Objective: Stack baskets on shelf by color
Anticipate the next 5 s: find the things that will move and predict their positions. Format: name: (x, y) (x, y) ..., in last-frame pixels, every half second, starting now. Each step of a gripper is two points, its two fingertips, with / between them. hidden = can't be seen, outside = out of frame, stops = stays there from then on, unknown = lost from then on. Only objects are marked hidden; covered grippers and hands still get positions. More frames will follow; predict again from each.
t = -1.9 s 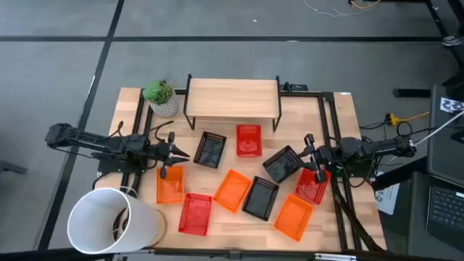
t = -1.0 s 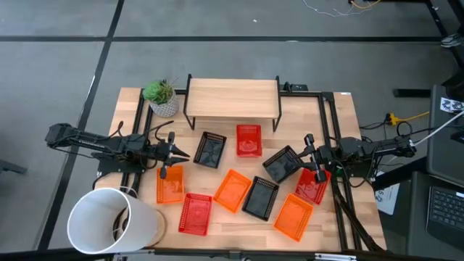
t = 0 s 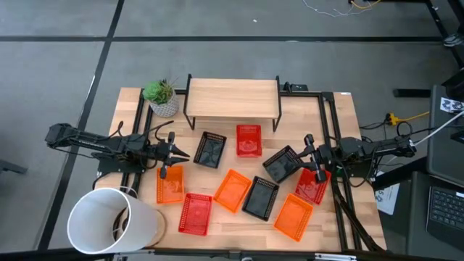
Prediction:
orange plastic basket: (170, 184) (170, 184) (170, 184) (170, 184) (170, 184) (170, 184) (171, 181) (176, 163) (177, 155) stops
robot's left gripper: (190, 157)/(190, 160) (190, 156)/(190, 159) (184, 143)/(184, 146) (194, 153)/(193, 156) (176, 162)/(175, 164) (172, 174)/(171, 177) (179, 167)/(179, 170) (184, 144)/(184, 147) (192, 158)/(191, 161) (187, 166)/(186, 172) (182, 167)/(182, 173)
robot's right gripper: (294, 164)/(292, 159) (298, 161)/(296, 155) (309, 169)/(305, 164) (309, 169)/(305, 164) (307, 171)/(303, 166) (304, 172)/(300, 168) (304, 172)/(300, 168) stops

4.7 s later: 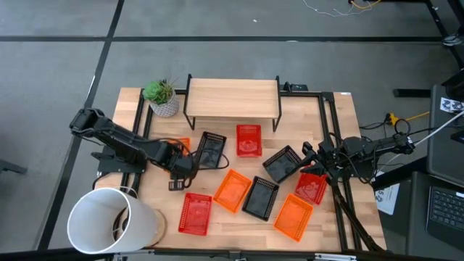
orange plastic basket: (177, 155) (177, 155) (179, 155) (190, 141) (202, 109) (202, 95) (204, 95) stops
robot's left gripper: (183, 167)/(183, 173) (183, 168)/(183, 174) (184, 172)/(184, 172) (197, 167)/(197, 167) (206, 119)/(206, 120) (207, 113)/(207, 113) (207, 111)/(207, 111) (208, 107)/(208, 109) (209, 105)/(209, 109) (213, 104)/(213, 108) (202, 143)/(201, 147)

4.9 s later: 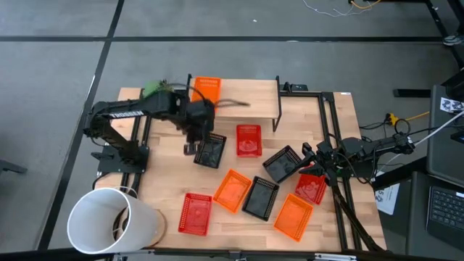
orange plastic basket: (233, 191) (233, 191) (233, 191) (233, 191) (233, 190) (235, 189) (235, 189) (234, 184) (232, 165) (217, 106) (209, 85)
robot's left gripper: (203, 137)/(203, 140) (203, 163)/(202, 166) (222, 191)/(221, 194) (225, 203)/(223, 206) (224, 203)/(222, 206) (226, 202)/(225, 205) (226, 201)/(224, 204) (225, 200)/(225, 201) (227, 183)/(227, 183) (214, 111)/(214, 111) (207, 98)/(207, 98)

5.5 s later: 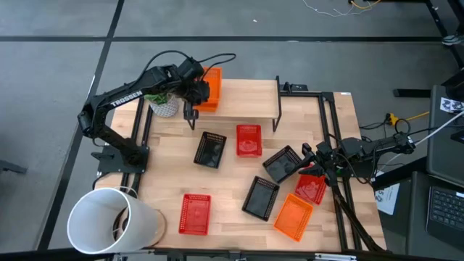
black plastic basket: (210, 150) (210, 150) (210, 150) (210, 150) (210, 150) (210, 150) (210, 150) (210, 150) (210, 151) (215, 153) (220, 155)
robot's left gripper: (204, 100)/(204, 100) (202, 100)/(202, 102) (207, 100)/(207, 103) (217, 63)/(218, 65) (216, 64)/(217, 66) (226, 95)/(226, 98) (221, 158)/(220, 160) (211, 166)/(210, 168) (209, 162)/(207, 167) (209, 164)/(208, 169) (210, 168)/(210, 168)
robot's right gripper: (299, 173)/(296, 168) (299, 173)/(296, 168) (299, 173)/(296, 168) (299, 173)/(296, 168) (299, 173)/(296, 168) (299, 173)/(296, 168) (298, 169)/(294, 164) (300, 162)/(297, 157) (297, 164)/(294, 159) (297, 164)/(294, 159) (298, 167)/(295, 163)

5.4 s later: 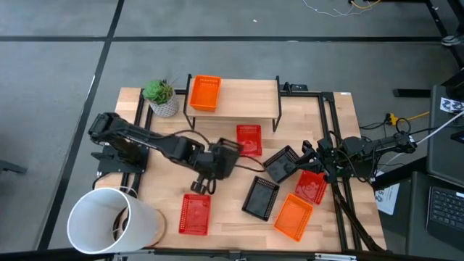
black plastic basket: (223, 157) (226, 137) (229, 116) (232, 96) stops
robot's left gripper: (220, 172)/(220, 172) (241, 107)/(241, 107) (237, 106)/(237, 106) (234, 110)/(234, 110) (235, 109)/(235, 112) (240, 102)/(239, 105) (231, 135)/(230, 138) (227, 117)/(227, 119) (227, 116)/(227, 118) (213, 151)/(212, 154) (195, 158)/(194, 161)
robot's right gripper: (298, 167)/(295, 163) (298, 167)/(295, 163) (298, 168)/(295, 163) (298, 167)/(295, 163) (298, 168)/(295, 163) (298, 168)/(295, 163) (298, 168)/(295, 163) (298, 167)/(295, 163) (298, 168)/(295, 163) (314, 159)/(310, 154) (289, 159)/(289, 154)

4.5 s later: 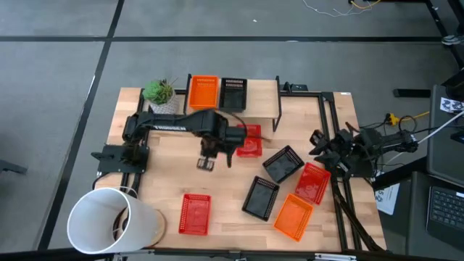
red plastic basket: (249, 141) (249, 141) (249, 141) (249, 141) (249, 141) (245, 146) (239, 154) (271, 110) (268, 93) (263, 94) (263, 95)
robot's left gripper: (213, 151)/(212, 154) (195, 158)/(194, 161) (191, 158)/(191, 160) (193, 156)/(193, 158) (193, 156)/(193, 158) (193, 156)/(193, 158) (192, 158)/(192, 159) (193, 163)/(193, 163) (191, 159)/(190, 160) (190, 153)/(189, 155) (190, 153)/(189, 155)
robot's right gripper: (314, 159)/(310, 154) (289, 159)/(289, 154) (272, 170)/(274, 166) (255, 170)/(257, 166) (249, 158)/(250, 153) (249, 159)/(249, 158) (239, 172)/(239, 171) (270, 131)/(270, 130) (265, 110)/(265, 110) stops

